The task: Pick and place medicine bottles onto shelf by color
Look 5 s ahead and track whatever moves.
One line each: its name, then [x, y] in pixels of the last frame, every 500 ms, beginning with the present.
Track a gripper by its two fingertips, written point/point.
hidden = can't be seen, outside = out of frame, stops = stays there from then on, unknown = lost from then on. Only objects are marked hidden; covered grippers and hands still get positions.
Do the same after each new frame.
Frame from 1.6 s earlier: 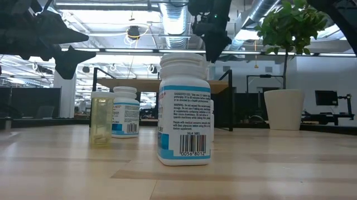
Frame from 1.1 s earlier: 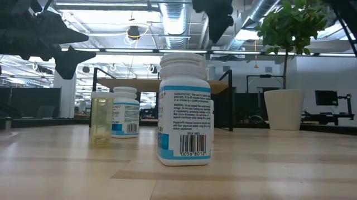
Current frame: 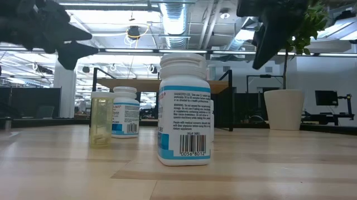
white medicine bottle with blue label: [124, 112] [124, 112] [124, 112] [125, 112] [127, 112] [128, 112] [128, 112] [139, 101] [148, 56] [144, 48] [142, 71]
robot's left gripper: [98, 51]/[92, 39] [120, 75]/[112, 73] [131, 81]/[114, 84] [127, 93]/[108, 96] [134, 106]/[115, 110] [137, 101]/[118, 103] [137, 102]/[121, 103] [144, 90]/[139, 89] [150, 48]/[147, 47] [143, 41]/[142, 41] [143, 68]/[143, 68]
robot's right gripper: [259, 62]/[255, 68] [254, 54]/[250, 62] [261, 57]/[255, 64] [266, 54]/[260, 61] stops

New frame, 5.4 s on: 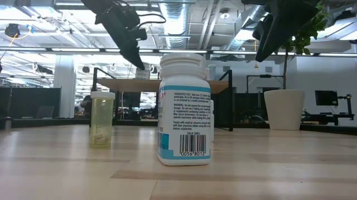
robot's left gripper: [142, 69]/[142, 69] [141, 69]/[142, 70] [150, 48]/[151, 47] [137, 32]/[133, 22] [112, 24]/[98, 6] [76, 17]/outside [12, 5]/outside outside outside outside [14, 51]/outside
robot's right gripper: [266, 54]/[259, 60] [266, 54]/[259, 61] [266, 54]/[259, 61] [280, 54]/[271, 62] [301, 45]/[291, 56] [315, 36]/[304, 51] [315, 21]/[302, 39] stops

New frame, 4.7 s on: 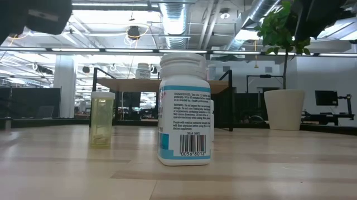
white medicine bottle with blue label: hidden hidden [133, 24] [135, 47] [137, 69] [138, 70] stops
robot's left gripper: outside [76, 21]/[50, 15] [131, 13]/[124, 11] [138, 48]/[136, 47] [139, 66]/[137, 66] [142, 64]/[140, 64] [146, 41]/[145, 38] [135, 27]/[128, 17] [116, 13]/outside [85, 64]/[55, 48] [93, 104]/[62, 100]
robot's right gripper: [314, 21]/[301, 39] [314, 21]/[301, 38] [314, 22]/[299, 38] [309, 28]/[295, 43] [304, 29]/[292, 43] [304, 29]/[292, 43] [304, 28]/[291, 43] [277, 32]/[270, 45] [259, 45]/[257, 55] [270, 45]/[266, 55] [294, 35]/[284, 48]

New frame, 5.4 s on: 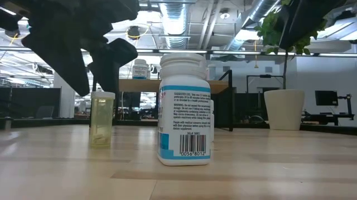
translucent yellow pill bottle: [102, 119] [102, 119] [102, 119] [107, 114] [121, 98] [140, 78] [154, 64] [161, 62] [167, 51] [169, 42] [166, 48]
robot's left gripper: [114, 97]/[88, 94] [115, 114]/[87, 114] [116, 108]/[87, 108] [110, 108]/[98, 107] [144, 72]/[134, 70] [156, 56]/[147, 54] [156, 58]/[146, 56] [166, 53]/[158, 52] [170, 47]/[162, 46] [168, 39]/[160, 36] [168, 40]/[159, 37]
robot's right gripper: [294, 35]/[285, 47] [295, 35]/[285, 48] [295, 36]/[285, 48] [295, 36]/[285, 48] [278, 32]/[271, 44] [212, 56]/[208, 62] [170, 54]/[170, 65] [163, 49]/[163, 62] [164, 51]/[164, 63] [163, 52]/[163, 60] [162, 52]/[162, 58]

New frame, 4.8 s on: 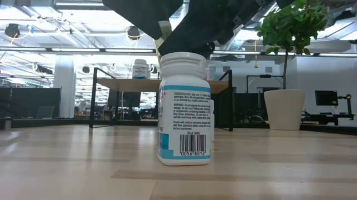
translucent yellow pill bottle: [166, 47] [165, 49] [168, 57] [190, 50] [210, 44] [210, 55] [210, 67] [211, 69] stops
robot's left gripper: [168, 39]/[159, 37] [169, 41]/[155, 37] [126, 48]/[106, 41] [104, 58]/[81, 54] [95, 59]/[70, 55] [90, 63]/[68, 59] [85, 68]/[64, 65] stops
robot's right gripper: [162, 51]/[162, 59] [163, 53]/[163, 57] [164, 63]/[166, 66] [186, 52]/[188, 54] [216, 47]/[219, 48] [207, 63]/[211, 65] [206, 70]/[210, 71] [208, 73]/[212, 74] [207, 73]/[212, 75] stops

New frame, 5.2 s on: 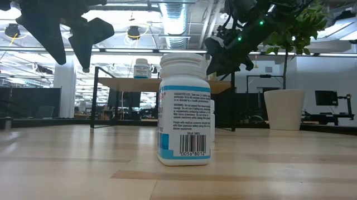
robot's right gripper: [207, 74]/[214, 76] [207, 74]/[214, 76] [206, 74]/[215, 76] [206, 74]/[215, 76] [209, 72]/[218, 74] [212, 67]/[221, 69] [214, 58]/[223, 62] [215, 50]/[224, 54] [221, 54]/[228, 57] [218, 67]/[220, 68] [219, 70]/[221, 71]

